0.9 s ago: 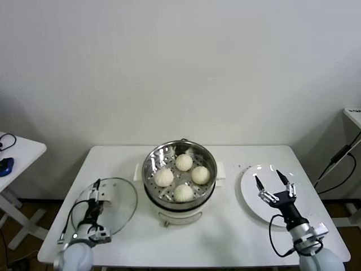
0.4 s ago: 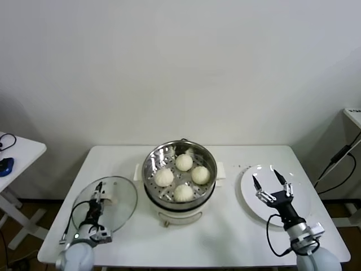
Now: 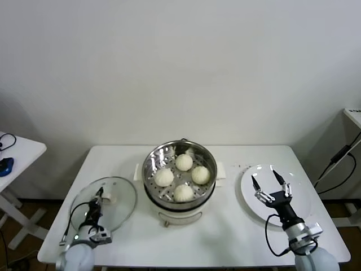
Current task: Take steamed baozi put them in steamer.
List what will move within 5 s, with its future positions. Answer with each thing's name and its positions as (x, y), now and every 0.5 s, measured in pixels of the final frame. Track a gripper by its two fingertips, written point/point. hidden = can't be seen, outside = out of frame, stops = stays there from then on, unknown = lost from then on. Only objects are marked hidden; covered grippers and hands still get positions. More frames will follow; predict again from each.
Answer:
glass lid with white handle: (103, 205) (97, 203) (89, 199) (105, 187) (127, 179) (154, 171) (171, 168) (179, 171) stops
robot's left gripper: (100, 187)/(101, 190) (96, 185)/(97, 187) (81, 178)/(82, 179) (87, 167)/(88, 169) (122, 154)/(123, 155) (148, 148)/(149, 150) (164, 146)/(164, 147) (172, 148)/(173, 150) stops

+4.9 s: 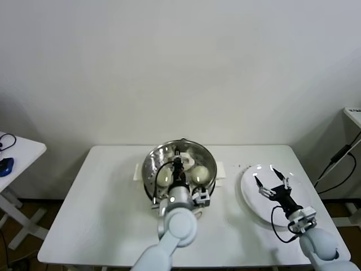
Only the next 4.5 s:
robot's left gripper: (175, 148)/(175, 149) (175, 149)/(175, 151) (174, 149)/(175, 151) (173, 147)/(174, 153) (171, 142)/(175, 158) (169, 144)/(175, 162) (155, 151)/(165, 169) (104, 165)/(129, 176) (67, 191)/(95, 192) (61, 202)/(89, 200)
robot's right gripper: (276, 170)/(257, 176) (275, 169)/(256, 176) (275, 169)/(256, 176) (273, 169)/(255, 175) (273, 170)/(255, 176) (273, 170)/(254, 177) (271, 170)/(253, 177) (271, 170)/(253, 176) (271, 172)/(252, 178) (270, 176)/(251, 181)

